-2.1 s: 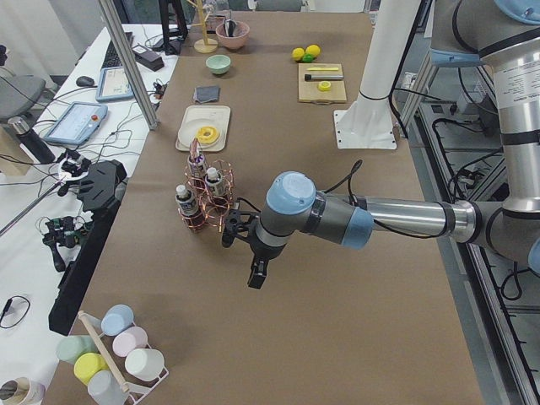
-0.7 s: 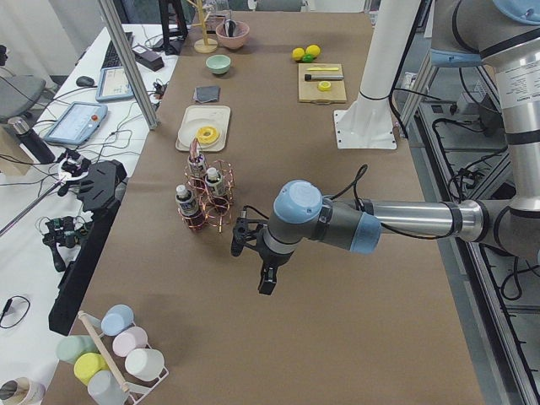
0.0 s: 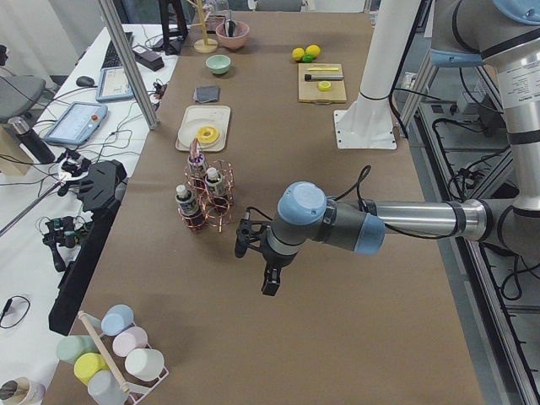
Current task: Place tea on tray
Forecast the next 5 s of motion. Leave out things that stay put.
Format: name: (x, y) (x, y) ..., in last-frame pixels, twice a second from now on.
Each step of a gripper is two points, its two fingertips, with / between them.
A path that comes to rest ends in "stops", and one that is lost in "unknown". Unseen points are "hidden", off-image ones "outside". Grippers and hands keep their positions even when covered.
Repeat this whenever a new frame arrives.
robot's left gripper: (265, 290)/(269, 259) (261, 282)/(265, 252) (259, 275)/(263, 244) (257, 272)/(262, 241) (260, 276)/(264, 242) (261, 277)/(265, 243) (250, 244)/(252, 213) (232, 203)/(235, 178) (217, 178)/(222, 159) (209, 180)/(216, 163) (209, 181)/(216, 166)

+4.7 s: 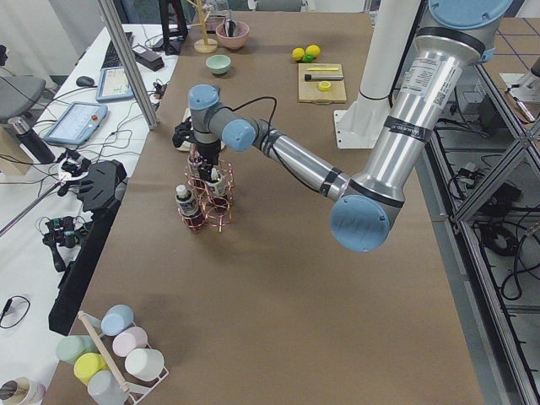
tea bottle with white cap: (217, 188) (217, 188) (216, 180) (222, 165) (239, 144) (256, 124) (270, 111) (276, 112) (281, 113) stops
robot's left gripper: (208, 181)/(216, 165) (210, 179)/(215, 169) (211, 172)/(214, 165) (212, 149)/(214, 142) (221, 121)/(223, 114) (251, 98)/(251, 93) (270, 93)/(270, 89) (278, 94)/(278, 90) (281, 95)/(281, 91) stops

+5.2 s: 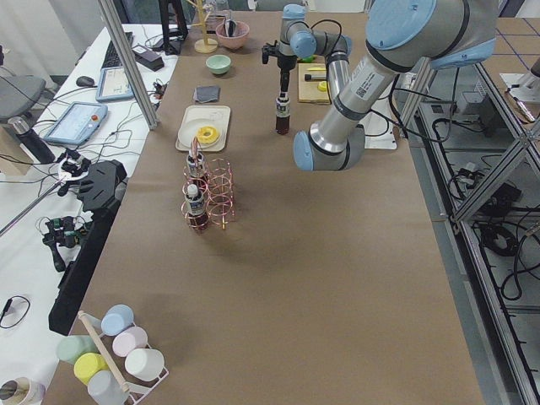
tea bottle with white cap: (283, 114) (283, 114) (283, 114) (283, 114) (283, 114) (283, 114) (283, 114) (279, 111) (267, 106) (240, 100) (213, 94)
robot's left gripper: (282, 98)/(282, 90) (269, 99)/(270, 87) (246, 123)/(250, 108) (232, 145)/(237, 128) (229, 152)/(235, 134) (228, 155)/(234, 137) (229, 154)/(235, 135) (230, 155)/(236, 136) (234, 159)/(240, 139) (252, 166)/(256, 145) (259, 166)/(263, 145)
robot's right gripper: (271, 1)/outside (259, 8)/(256, 3) (251, 31)/(250, 26) (267, 67)/(268, 61) (283, 88)/(285, 80) (283, 96)/(285, 88) (282, 99)/(284, 92) (282, 98)/(282, 94) (264, 83)/(264, 79) (216, 76)/(218, 72) (197, 76)/(199, 71)

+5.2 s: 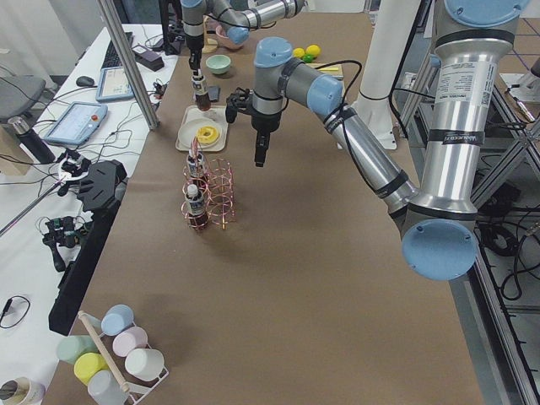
robot's left gripper: (259, 166)/(263, 145) (259, 166)/(263, 145) (258, 165)/(263, 144) (258, 166)/(262, 145) (258, 167)/(262, 146) (242, 186)/(248, 164) (218, 206)/(224, 181) (212, 206)/(219, 181) (210, 226)/(219, 200) (214, 254)/(224, 225) (220, 271)/(228, 240)
robot's right gripper: (196, 76)/(197, 72) (197, 81)/(199, 77) (199, 83)/(200, 79) (199, 84)/(201, 78) (199, 76)/(204, 66) (218, 42)/(220, 33) (237, 19)/(235, 11) (257, 3)/outside outside stops

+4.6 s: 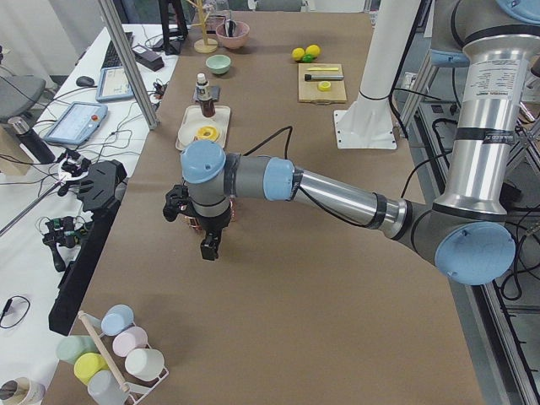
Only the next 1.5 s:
robot's left gripper: (215, 257)/(224, 228) (221, 272)/(229, 241) (227, 276)/(234, 245) (228, 281)/(235, 249)

